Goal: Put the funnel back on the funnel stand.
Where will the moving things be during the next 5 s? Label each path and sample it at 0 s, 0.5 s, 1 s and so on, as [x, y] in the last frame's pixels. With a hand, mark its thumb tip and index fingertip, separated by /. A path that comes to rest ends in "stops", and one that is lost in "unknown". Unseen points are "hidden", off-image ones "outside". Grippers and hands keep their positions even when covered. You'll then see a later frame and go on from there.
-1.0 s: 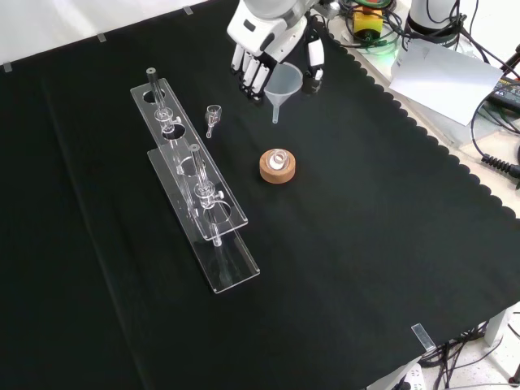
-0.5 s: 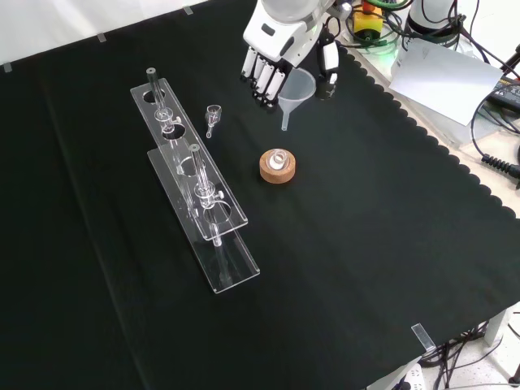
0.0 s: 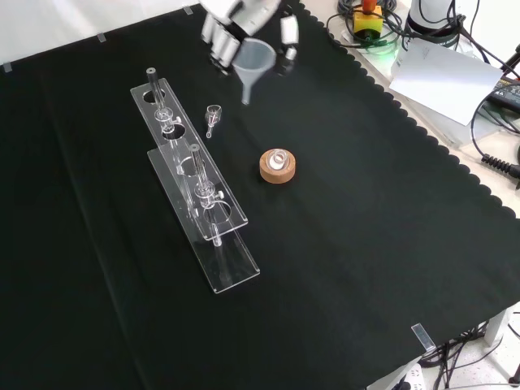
translucent plastic funnel: [252, 63] [200, 26] [181, 21] [170, 27] [163, 34] [155, 41] [149, 50] [149, 61] [149, 73] [149, 79] [149, 83]
white five-fingered robot hand: [283, 71]/[223, 73] [229, 35]/[171, 32] [208, 30]/[151, 26] [197, 36]/[140, 31] [190, 43]/[133, 38] [182, 49]/[126, 45] [176, 58]/[119, 55] [176, 69]/[120, 67] [176, 81]/[119, 80] [181, 75]/[119, 72] [188, 64]/[119, 60]

